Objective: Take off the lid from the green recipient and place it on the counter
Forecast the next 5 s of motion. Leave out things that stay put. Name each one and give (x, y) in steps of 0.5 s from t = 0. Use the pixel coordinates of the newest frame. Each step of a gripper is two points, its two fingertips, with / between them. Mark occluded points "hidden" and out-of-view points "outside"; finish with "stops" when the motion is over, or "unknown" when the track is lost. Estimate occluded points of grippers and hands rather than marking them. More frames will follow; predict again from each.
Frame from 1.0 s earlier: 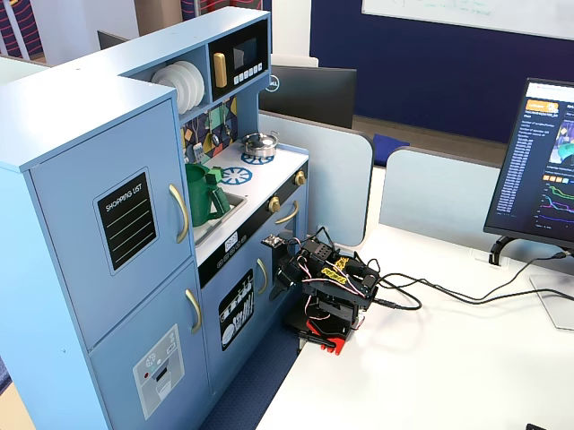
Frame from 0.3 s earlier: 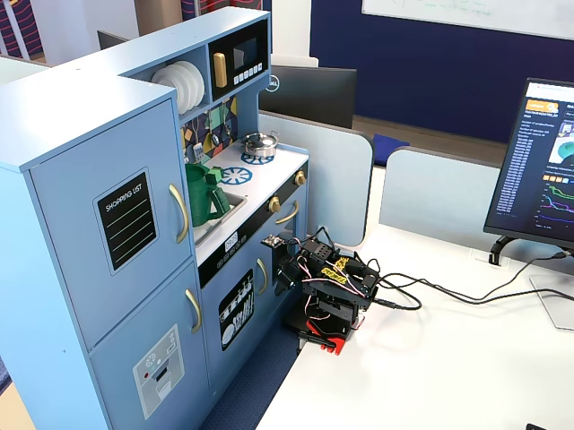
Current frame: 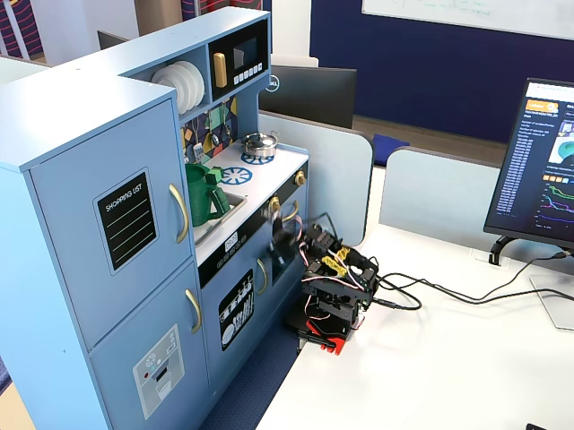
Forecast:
green lid: (199, 175) (199, 175) (199, 175) (200, 176) (199, 175) (199, 174) (200, 170) (218, 155) (257, 166) (256, 176) (253, 177)
black robot gripper: (279, 266)/(269, 252) (226, 206)/(242, 189) (212, 192)/(230, 176) (207, 186)/(225, 170) (205, 182)/(220, 167) (203, 177)/(215, 166) (203, 171)/(213, 162) (225, 157)/(234, 150) (262, 168)/(270, 164) (261, 177)/(269, 173) (256, 178)/(267, 173)

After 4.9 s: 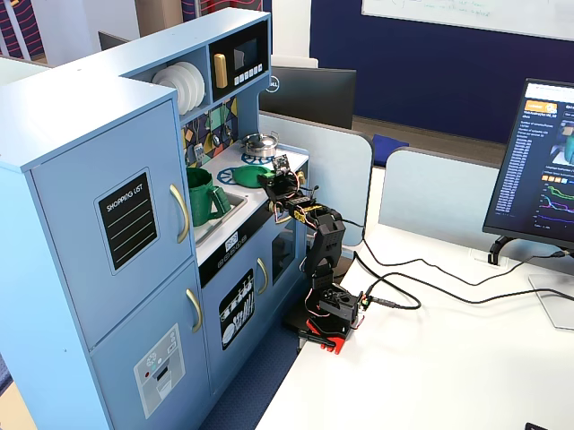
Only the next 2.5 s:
black robot gripper: (257, 178)/(266, 174) (247, 175)/(270, 167) (262, 210)/(272, 202) (273, 248)/(273, 241) (267, 291)/(267, 288) (274, 300)/(274, 297)

